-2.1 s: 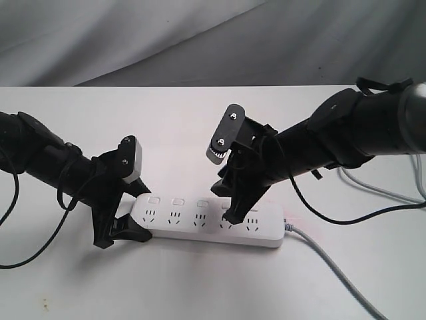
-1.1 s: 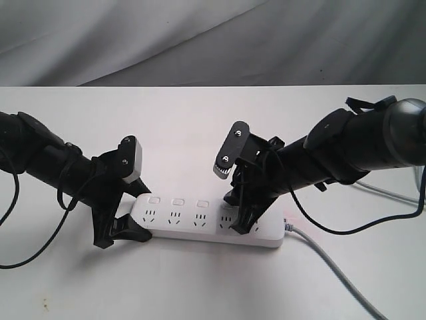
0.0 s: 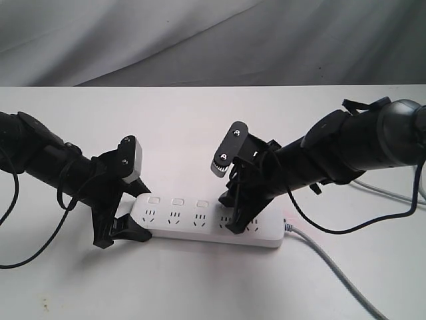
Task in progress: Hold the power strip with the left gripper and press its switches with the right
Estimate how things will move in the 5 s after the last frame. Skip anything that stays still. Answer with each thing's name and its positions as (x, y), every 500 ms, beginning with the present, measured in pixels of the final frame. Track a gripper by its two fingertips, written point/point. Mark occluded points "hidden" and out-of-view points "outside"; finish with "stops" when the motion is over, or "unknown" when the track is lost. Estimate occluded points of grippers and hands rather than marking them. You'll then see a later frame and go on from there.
right gripper: (219, 200)/(220, 197) (217, 201)/(218, 198) (215, 201)/(217, 199) (216, 202)/(217, 199) (218, 199)/(219, 196) (226, 188)/(227, 186) (237, 197)/(238, 194) (245, 204)/(246, 202) stops

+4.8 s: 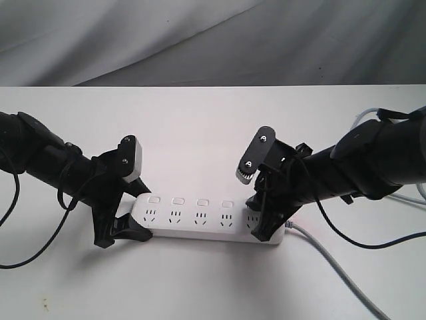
right gripper: (246, 204)/(247, 201) (245, 202)/(246, 199) (243, 200)/(245, 197) (244, 201)/(245, 198) (245, 196)/(247, 193) (247, 187)/(248, 184) (254, 159)/(256, 156) (302, 149)/(304, 145) (386, 225)/(391, 211) outside outside

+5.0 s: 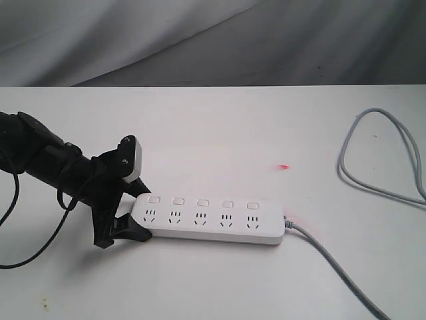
left gripper: (152, 235)/(150, 194) (152, 235)/(150, 194) (152, 235)/(150, 194) (152, 235)/(150, 194) (152, 235)/(150, 194) (152, 235)/(150, 194) (152, 235)/(150, 194) (154, 221)/(149, 178) (156, 208)/(147, 161) outside outside

